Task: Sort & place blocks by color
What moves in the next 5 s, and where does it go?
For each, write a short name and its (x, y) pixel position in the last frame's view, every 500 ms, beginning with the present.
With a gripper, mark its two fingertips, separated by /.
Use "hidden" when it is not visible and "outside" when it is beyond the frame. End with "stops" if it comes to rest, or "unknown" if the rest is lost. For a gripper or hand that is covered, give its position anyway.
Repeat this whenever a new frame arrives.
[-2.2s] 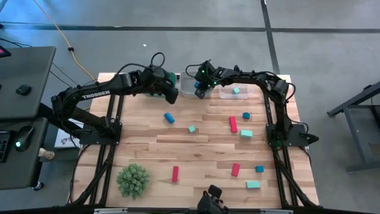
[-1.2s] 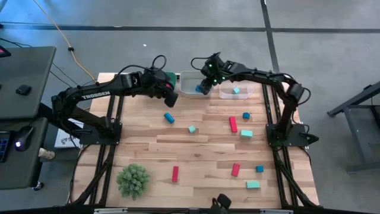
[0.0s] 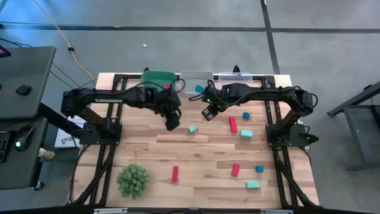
mint green cube: (192, 129) (192, 129) hidden hidden hidden hidden hidden hidden hidden (194, 112) (192, 107)
robot's left gripper: (178, 113)/(180, 119) (186, 120)/(188, 126) (188, 124)/(191, 130) (189, 126)/(192, 132) (190, 127)/(193, 133) (190, 127)/(192, 132) (192, 130)/(192, 130) (192, 132)/(192, 132) (195, 131)/(195, 131) (194, 114)/(194, 114) (186, 103)/(186, 103)
robot's right gripper: (211, 110)/(215, 107) (218, 104)/(222, 101) (220, 100)/(224, 97) (219, 99)/(224, 96) (219, 99)/(224, 96) (219, 99)/(224, 96) (219, 99)/(223, 96) (219, 100)/(223, 96) (216, 106)/(220, 103) (205, 105)/(208, 102) (193, 97)/(196, 93)

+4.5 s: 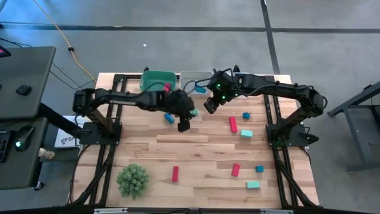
mint green cube: (194, 112) (192, 107) (190, 101) (188, 96) (191, 95) (191, 95) (191, 95) (197, 86) (209, 71) hidden hidden
robot's left gripper: (194, 114)/(194, 114) (186, 103)/(186, 103) (186, 99)/(186, 99) (189, 99)/(189, 99) (192, 99)/(192, 99) (192, 99)/(192, 100) (192, 97)/(192, 100) (190, 89)/(191, 96) (187, 82)/(189, 89) (185, 78)/(188, 84) (184, 77)/(187, 83)
robot's right gripper: (205, 105)/(208, 102) (193, 97)/(196, 93) (190, 98)/(191, 89) (191, 100)/(192, 91) (191, 100)/(192, 91) (191, 99)/(192, 93) (191, 98)/(192, 94) (196, 92)/(197, 88) (214, 69)/(217, 66) (228, 63)/(231, 61) (227, 79)/(230, 78)

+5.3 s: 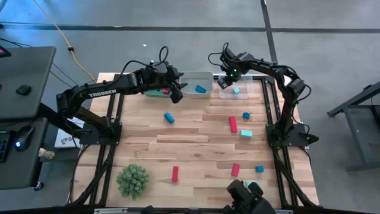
robot's right gripper: (227, 84)/(230, 82) (228, 88)/(231, 86) (228, 89)/(232, 86) (228, 84)/(232, 81) (228, 85)/(233, 81) (236, 100)/(243, 98) (237, 120)/(244, 120) (238, 139)/(246, 141) (231, 160)/(239, 162) (228, 169)/(235, 171) (227, 169)/(232, 170)

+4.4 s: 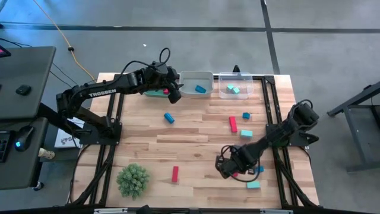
red rectangular block: (236, 170) hidden hidden hidden hidden hidden hidden hidden hidden (227, 156) (217, 136)
robot's left gripper: (180, 78)/(183, 84) (180, 78)/(183, 84) (180, 78)/(183, 84) (180, 78)/(183, 84) (180, 78)/(183, 84) (180, 78)/(183, 84) (180, 78)/(183, 84) (180, 78)/(183, 84) (179, 79)/(182, 85) (181, 82)/(184, 88) (183, 86)/(186, 91)
robot's right gripper: (227, 169)/(234, 170) (229, 170)/(235, 171) (233, 171)/(238, 171) (234, 172)/(239, 172) (232, 172)/(238, 172) (231, 172)/(238, 172) (231, 172)/(240, 172) (231, 173)/(240, 173) (232, 174)/(237, 174) (225, 166)/(229, 167) (214, 142)/(217, 141)

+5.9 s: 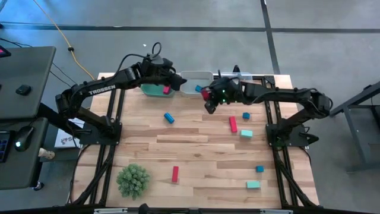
red rectangular block: (205, 95) (202, 72) (199, 71) (194, 74) (189, 78) (187, 78) (186, 78) (186, 77) (185, 76) hidden hidden
robot's left gripper: (183, 78)/(186, 80) (184, 75)/(188, 76) (184, 75)/(188, 76) (184, 74)/(187, 74) (184, 74)/(188, 75) (183, 73)/(187, 74) (185, 74)/(186, 74) (185, 74)/(185, 74) (183, 71)/(183, 71) (169, 70)/(169, 70) (170, 80)/(170, 80)
robot's right gripper: (204, 99)/(206, 96) (201, 76)/(203, 73) (201, 69)/(203, 65) (196, 82)/(198, 78) (190, 82)/(192, 78) (187, 82)/(188, 78) (186, 83)/(188, 78) (186, 82)/(188, 77) (188, 80)/(190, 73) (193, 73)/(196, 65) (193, 72)/(197, 64)

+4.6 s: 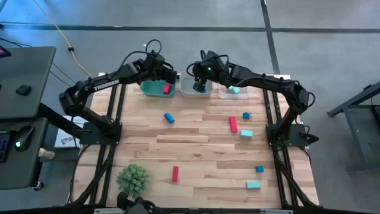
robot's left gripper: (168, 72)/(168, 72) (170, 82)/(170, 82) (171, 85)/(171, 85) (172, 86)/(172, 86) (172, 85)/(174, 86) (173, 77)/(176, 78) (178, 64)/(181, 66) (170, 68)/(171, 71) (169, 75)/(170, 79) stops
robot's right gripper: (193, 72)/(196, 64) (193, 72)/(197, 64) (193, 72)/(197, 64) (193, 72)/(197, 64) (193, 72)/(197, 64) (198, 72)/(202, 64) (203, 86)/(208, 81) (207, 112)/(212, 108) (220, 137)/(226, 132) (231, 149)/(237, 143) (245, 151)/(250, 144)

